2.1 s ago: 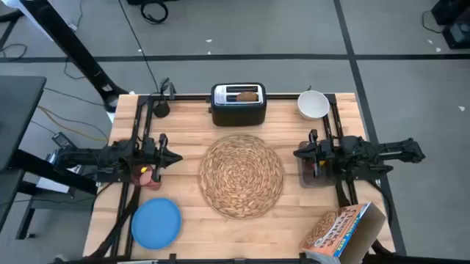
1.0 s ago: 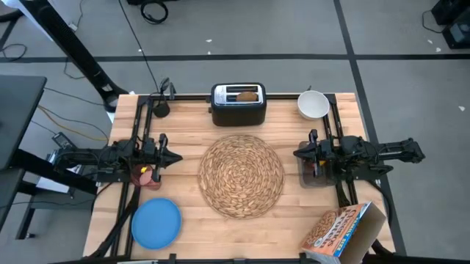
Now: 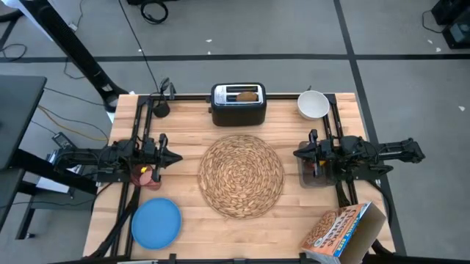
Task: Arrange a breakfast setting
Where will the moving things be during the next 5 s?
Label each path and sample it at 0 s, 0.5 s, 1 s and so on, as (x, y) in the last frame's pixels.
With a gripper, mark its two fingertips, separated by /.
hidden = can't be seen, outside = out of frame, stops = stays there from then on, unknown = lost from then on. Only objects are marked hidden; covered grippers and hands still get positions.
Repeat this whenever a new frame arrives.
red and yellow apple: (316, 158) (316, 158) (316, 158) (316, 158) (316, 158) (316, 158) (316, 158) (316, 158) (318, 160) (321, 159) (293, 155)
robot's left gripper: (183, 158)/(183, 159) (182, 156)/(182, 157) (179, 146)/(179, 147) (174, 131)/(174, 132) (181, 128)/(181, 129) (187, 140)/(186, 143) (186, 145)/(185, 148) (186, 144)/(185, 148) (186, 144)/(185, 148) (186, 136)/(186, 140) (182, 131)/(181, 135)
robot's right gripper: (293, 153)/(293, 152) (295, 135)/(296, 134) (310, 114)/(310, 114) (296, 109)/(296, 109) (304, 148)/(304, 148) (308, 156)/(311, 149) (308, 164)/(307, 157) (303, 165)/(303, 158) (306, 165)/(305, 162) (309, 160)/(309, 159) (291, 153)/(291, 152)

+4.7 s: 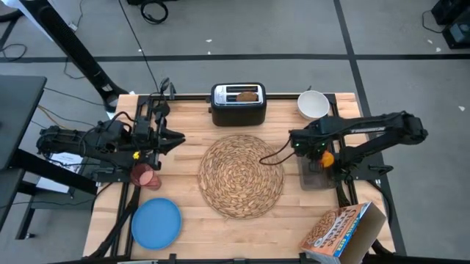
red and yellow apple: (323, 158) (272, 154) (228, 150) (225, 148) stops
robot's left gripper: (186, 136)/(186, 140) (180, 132)/(180, 135) (181, 139)/(180, 143) (181, 141)/(181, 144) (181, 141)/(181, 145) (181, 142)/(181, 145) (182, 142)/(181, 145) (189, 152)/(189, 156) (182, 208)/(182, 211) (165, 228)/(167, 231) (169, 233)/(174, 239)
robot's right gripper: (311, 158)/(311, 157) (262, 145)/(262, 145) (220, 143)/(221, 143) (216, 142)/(217, 142) (216, 143)/(217, 141) (218, 137)/(220, 132) (241, 113)/(245, 107) (249, 108)/(253, 102) (250, 115)/(253, 107) (250, 154)/(251, 144) (260, 178)/(261, 167)

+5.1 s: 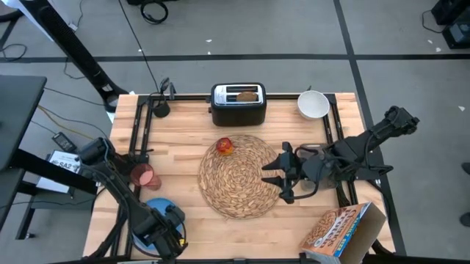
blue plate: (156, 223) (156, 223) (156, 223) (167, 224) (187, 218) (219, 201) (225, 192) stops
robot's left gripper: (168, 232)/(175, 239) (171, 230)/(178, 237) (174, 235)/(178, 238) (177, 239)/(178, 240) (189, 245)/(189, 245) (212, 223)/(212, 224) (212, 211)/(212, 211) (213, 209)/(211, 213) (204, 200)/(202, 211) (187, 183)/(187, 195) (185, 182)/(185, 194)
robot's right gripper: (261, 179)/(262, 169) (262, 181)/(262, 171) (262, 183)/(263, 172) (262, 183)/(262, 172) (264, 181)/(263, 171) (281, 167)/(283, 159) (284, 158)/(288, 151) (284, 142)/(290, 137) (290, 119)/(299, 117) (291, 116)/(302, 112) (294, 113)/(304, 110)

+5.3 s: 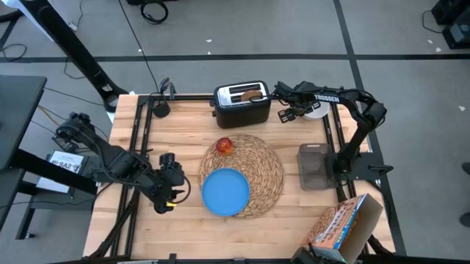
white bowl: (314, 105) (314, 107) (315, 109) (310, 111) (275, 137) (262, 149) (256, 156) (252, 160) stops
robot's left gripper: (184, 180)/(184, 191) (184, 179)/(185, 191) (184, 180)/(185, 191) (184, 180)/(185, 191) (184, 184)/(184, 196) (178, 187)/(179, 198) (179, 185)/(179, 196) (179, 185)/(180, 196) (189, 184)/(189, 196) (198, 183)/(197, 195) (200, 179)/(201, 191)
robot's right gripper: (295, 116)/(304, 113) (298, 115)/(301, 114) (301, 113)/(301, 113) (294, 116)/(295, 116) (267, 153)/(267, 152) (252, 169)/(252, 168) (258, 177)/(258, 176) (258, 178)/(257, 175) (263, 181)/(263, 172) (305, 211)/(298, 197) (359, 241)/(345, 227)

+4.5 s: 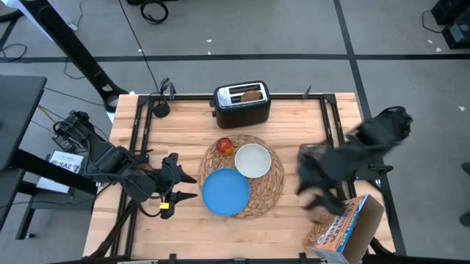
orange cereal box: (344, 230) (344, 230) (344, 230) (340, 228) (325, 219) (311, 212) (302, 207) (295, 208) (288, 198) (251, 161) (236, 133)
robot's left gripper: (198, 183)/(197, 195) (200, 179)/(201, 191) (217, 184)/(218, 196) (234, 204)/(234, 217) (246, 212)/(246, 228) (264, 205)/(264, 226) (272, 204)/(271, 224) (273, 204)/(272, 219) (269, 202)/(269, 205) (238, 164)/(238, 167) (210, 137)/(209, 140)
robot's right gripper: (305, 211)/(298, 197) (359, 241)/(345, 227) (347, 243)/(339, 235) (336, 237)/(336, 236) (307, 215)/(307, 215) (294, 205)/(294, 205) (286, 200)/(286, 200) (278, 202)/(278, 201) (296, 173)/(293, 159) (304, 165)/(303, 147) (277, 185)/(278, 164)

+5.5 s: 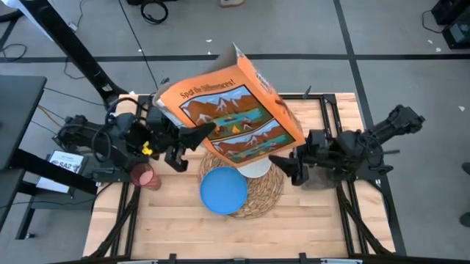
orange cereal box: (231, 111) (238, 106) (245, 101) (269, 103) (283, 120) (289, 128) (295, 136) (301, 144) stops
robot's left gripper: (215, 121)/(215, 124) (227, 116)/(227, 119) (222, 120)/(221, 139) (205, 132)/(207, 148) (211, 131)/(217, 143) (217, 131)/(224, 142) (224, 138)/(231, 148) (227, 140)/(234, 151) stops
robot's right gripper: (269, 154)/(267, 133) (273, 142)/(269, 124) (285, 137)/(282, 120) (303, 137)/(300, 123) (316, 141)/(312, 130) (326, 143)/(321, 133) (331, 149)/(326, 140) (331, 151)/(328, 143) (330, 151)/(328, 143) stops

